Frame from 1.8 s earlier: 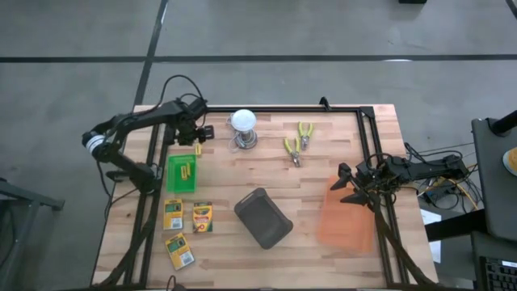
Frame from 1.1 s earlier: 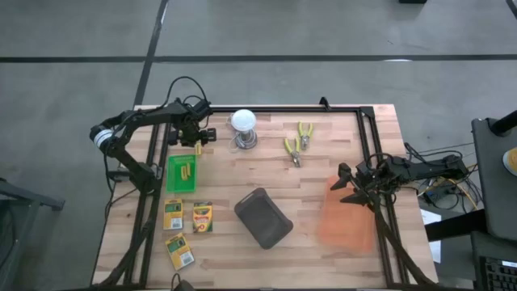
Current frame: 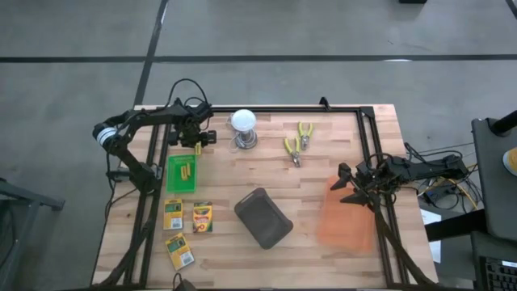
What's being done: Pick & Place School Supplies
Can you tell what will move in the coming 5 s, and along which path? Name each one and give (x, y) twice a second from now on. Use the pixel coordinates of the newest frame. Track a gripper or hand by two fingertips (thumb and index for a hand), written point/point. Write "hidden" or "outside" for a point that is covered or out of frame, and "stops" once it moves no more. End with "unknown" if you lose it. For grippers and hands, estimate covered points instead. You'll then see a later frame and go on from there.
yellow glue stick: (198, 149) (198, 149) (198, 149) (197, 149) (197, 148) (198, 145) (194, 141) (186, 141) (178, 142) (178, 150) (180, 158)
robot's left gripper: (194, 146)/(202, 146) (194, 147)/(202, 146) (194, 147)/(202, 147) (196, 147)/(200, 147) (198, 145)/(203, 145) (196, 142)/(200, 142) (191, 139)/(196, 139) (182, 135)/(187, 135) (174, 139)/(179, 138) (174, 148)/(179, 148) (177, 154)/(182, 154)

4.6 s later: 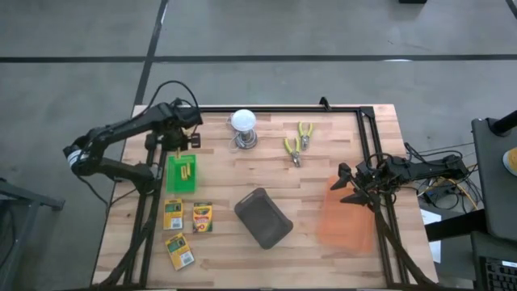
yellow glue stick: (179, 152) (180, 159) (181, 165) (181, 169) stops
robot's left gripper: (175, 149)/(180, 149) (177, 154)/(182, 154) (177, 161)/(182, 160) (180, 165)/(185, 165) (181, 168)/(186, 169) (181, 170)/(187, 170) (181, 169)/(189, 170) (180, 167)/(188, 167) (178, 163)/(186, 162) (177, 157)/(186, 156) (179, 149)/(187, 146)

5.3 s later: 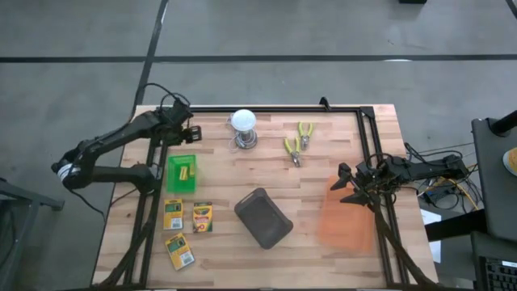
robot's left gripper: (182, 139)/(190, 139) (179, 143)/(186, 140) (186, 139)/(191, 133) (181, 135)/(185, 128) (178, 130)/(180, 122) (185, 135)/(186, 127) stops

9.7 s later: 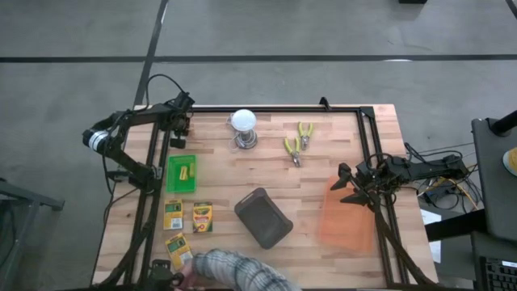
yellow glue stick: (184, 129) hidden hidden hidden (186, 126) (185, 135) (179, 145) (177, 158) (177, 161) (177, 164) (178, 167)
human hand: (174, 288)/(174, 280) (178, 289)/(175, 282) (184, 289)/(179, 285) (187, 289)/(181, 287) outside outside outside outside outside outside outside
robot's left gripper: (186, 130)/(186, 127) (187, 126)/(188, 123) (191, 120)/(193, 118) (191, 122)/(193, 121) (187, 128)/(190, 128) (183, 134)/(186, 134) (178, 146)/(181, 146) (177, 161)/(180, 160) stops

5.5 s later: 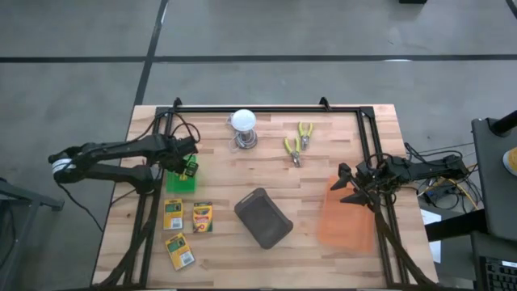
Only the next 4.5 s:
robot's left gripper: (179, 167)/(181, 168) (179, 167)/(181, 168) (180, 168)/(182, 169) (180, 167)/(182, 168) (180, 167)/(184, 169) (181, 167)/(185, 169) (180, 168)/(186, 170) (178, 164)/(184, 167) (179, 160)/(185, 162) (182, 153)/(188, 155)

